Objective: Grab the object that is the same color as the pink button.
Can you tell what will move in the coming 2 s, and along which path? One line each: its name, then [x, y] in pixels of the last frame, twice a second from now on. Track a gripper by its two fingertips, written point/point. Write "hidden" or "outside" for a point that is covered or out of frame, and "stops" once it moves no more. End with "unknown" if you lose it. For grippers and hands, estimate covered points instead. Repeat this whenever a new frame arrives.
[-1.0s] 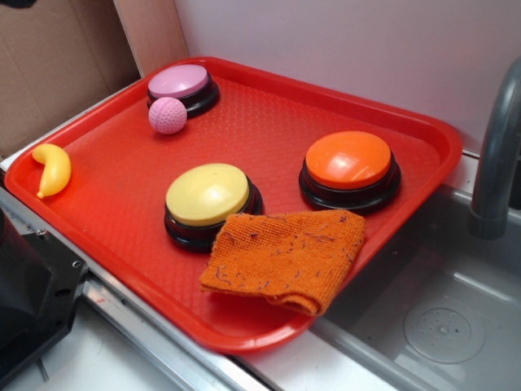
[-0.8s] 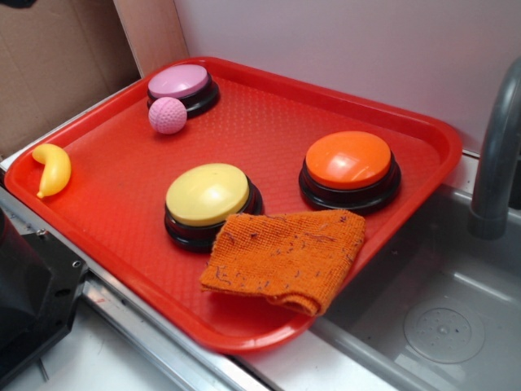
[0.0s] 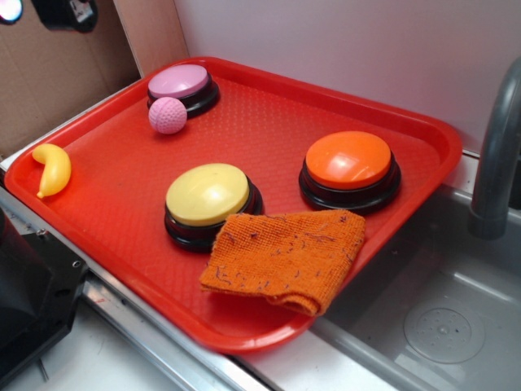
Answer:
pink golf ball: [168, 116] [168, 116] [168, 116] [176, 114] [181, 113]
robot's right gripper: [12, 24]/[73, 30] [65, 63]/[125, 56] [114, 102]/[167, 93] [147, 121]/[198, 112] [162, 120]/[199, 112]

